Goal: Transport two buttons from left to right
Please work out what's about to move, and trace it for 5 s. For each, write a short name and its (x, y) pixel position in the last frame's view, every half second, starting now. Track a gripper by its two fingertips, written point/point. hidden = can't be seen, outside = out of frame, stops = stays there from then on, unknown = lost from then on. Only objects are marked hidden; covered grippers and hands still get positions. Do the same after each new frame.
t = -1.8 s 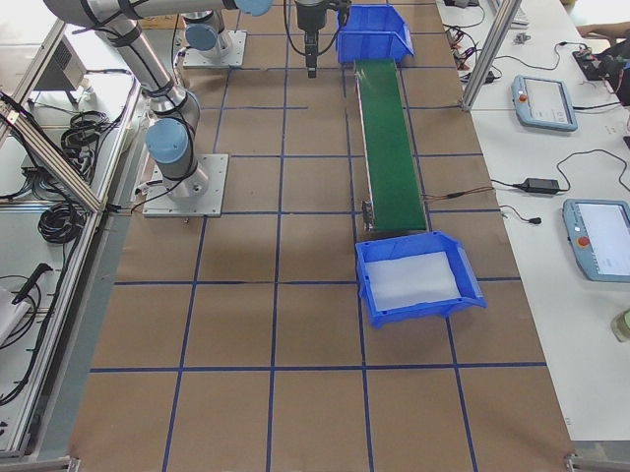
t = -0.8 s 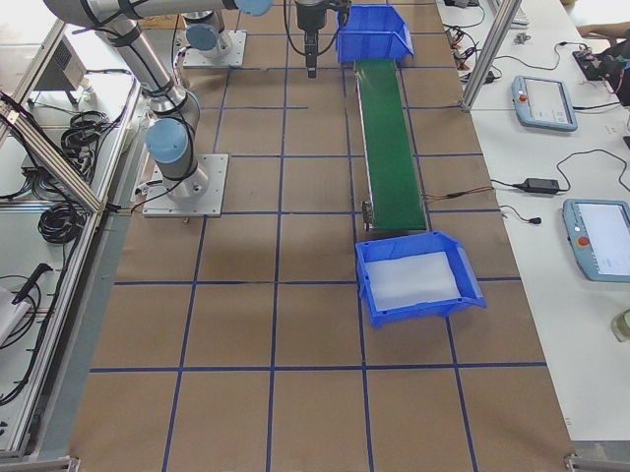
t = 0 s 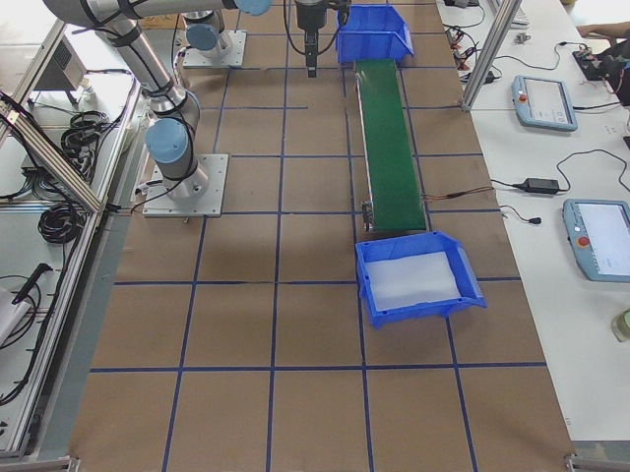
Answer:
robot's left gripper: outside outside outside outside outside outside outside outside outside outside (378, 2)/(379, 13)

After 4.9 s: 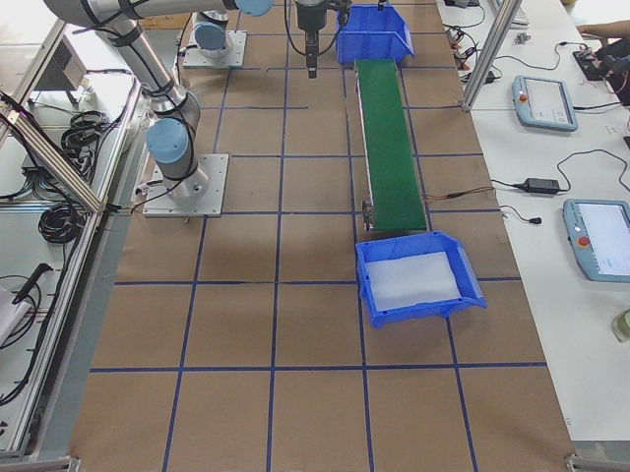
red push button: hidden hidden hidden hidden hidden hidden hidden hidden (391, 25) (390, 33) (389, 48)
robot's left gripper: (377, 0)/(378, 11) (379, 11)/(381, 21) (378, 24)/(379, 32) (376, 30)/(378, 38) (377, 34)/(378, 42) (382, 28)/(382, 32) (380, 2)/(380, 6) outside (379, 14)/(380, 18) (386, 37)/(388, 41) (385, 53)/(387, 58)

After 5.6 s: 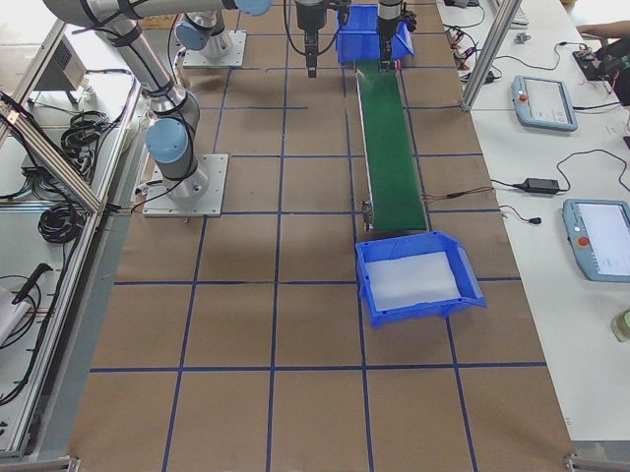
red push button: (387, 67) (386, 69) (385, 72) (384, 75) (385, 77) (385, 79) (386, 81) (386, 84) (387, 86) stops
robot's left gripper: (382, 63)/(384, 68) (378, 66)/(380, 71) (376, 59)/(378, 68) (380, 25)/(385, 37) outside/(376, 3) outside/(369, 8) (364, 6)/(368, 16) (363, 9)/(369, 20) (362, 17)/(369, 27) (361, 22)/(369, 33) (358, 30)/(366, 40)
robot's right gripper: (313, 59)/(313, 77) (313, 59)/(313, 77) (314, 59)/(313, 77) (314, 59)/(313, 77) (315, 57)/(315, 76) (324, 57)/(325, 76) (337, 55)/(341, 74) (349, 58)/(354, 75) (365, 60)/(371, 77) (376, 66)/(381, 82) (378, 79)/(383, 94)

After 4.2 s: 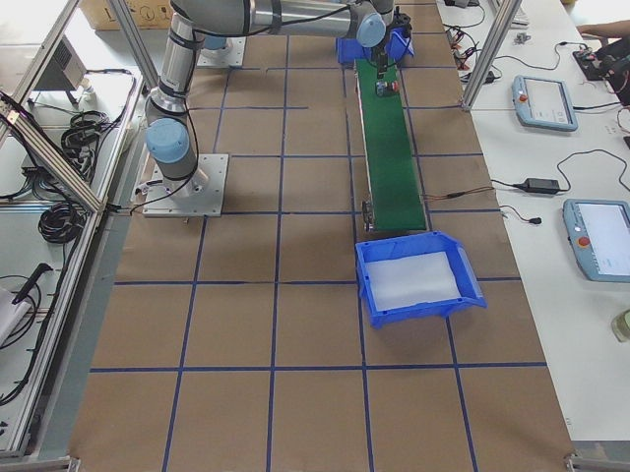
red push button: (387, 88) (387, 90) (388, 92) (388, 93) (387, 92) (388, 92) (393, 92) (383, 126) (373, 160) (378, 193) (384, 223)
yellow push button: hidden hidden hidden hidden hidden hidden hidden hidden (377, 18) (379, 40) (381, 60)
robot's left gripper: (362, 20)/(369, 31) (360, 25)/(368, 36) (357, 31)/(365, 42) (357, 37)/(363, 46) (360, 36)/(364, 41) (362, 22)/(366, 27) (363, 3)/(366, 8) (371, 0)/(375, 5) (379, 16)/(382, 22) (385, 46)/(388, 51) (382, 57)/(385, 63)
robot's right gripper: (372, 61)/(378, 78) (378, 73)/(383, 89) (378, 81)/(383, 96) (377, 85)/(382, 99) (376, 90)/(379, 98) (377, 89)/(380, 94) (381, 92)/(385, 98) (376, 112)/(381, 119) (359, 158)/(363, 167) (354, 191)/(357, 201) (369, 219)/(372, 230)

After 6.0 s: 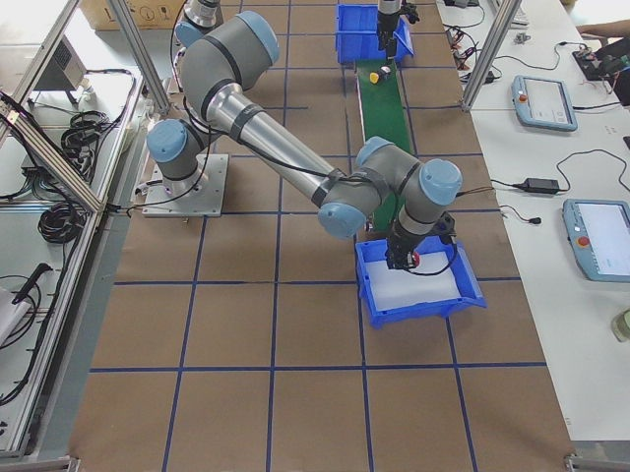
red push button: (403, 260) (400, 266) (398, 272) (399, 275) (395, 278) stops
yellow push button: (380, 75) (380, 77) (380, 80) (381, 82) (381, 84) (382, 87) (382, 89) (382, 90) hidden hidden (384, 100)
robot's left gripper: (381, 52)/(388, 65) (381, 33)/(385, 47) (367, 3)/(365, 18) outside/(352, 5) outside outside outside outside outside outside outside
robot's right gripper: (389, 255)/(392, 266) (387, 263)/(390, 274) (385, 268)/(388, 279) (385, 271)/(388, 281) (385, 272)/(388, 282) (383, 273)/(387, 287) (386, 269)/(390, 285) (399, 231)/(405, 247) (408, 169)/(417, 183) (392, 105)/(400, 117) (359, 72)/(367, 88)

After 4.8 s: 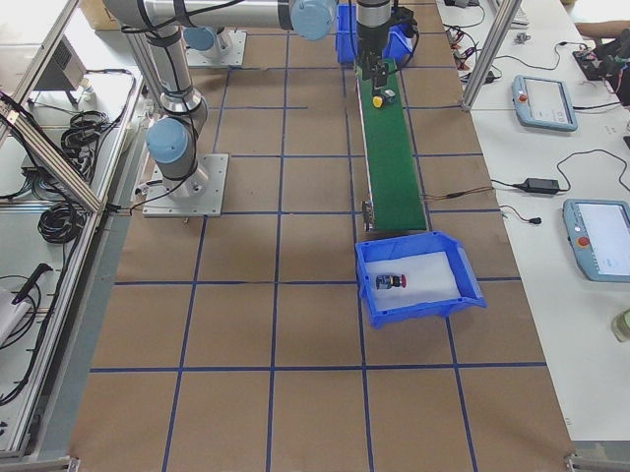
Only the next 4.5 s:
yellow push button: (384, 98) (384, 101) (384, 104) (385, 106) (385, 109) (386, 112) (386, 114) (387, 117) stops
robot's right gripper: (371, 84)/(379, 97) (354, 61)/(361, 80) (353, 56)/(357, 76) (348, 55)/(351, 75) (347, 57)/(350, 77) (350, 59)/(353, 79) (368, 72)/(376, 91) (384, 85)/(394, 102) (391, 94)/(400, 112) (390, 104)/(400, 121)

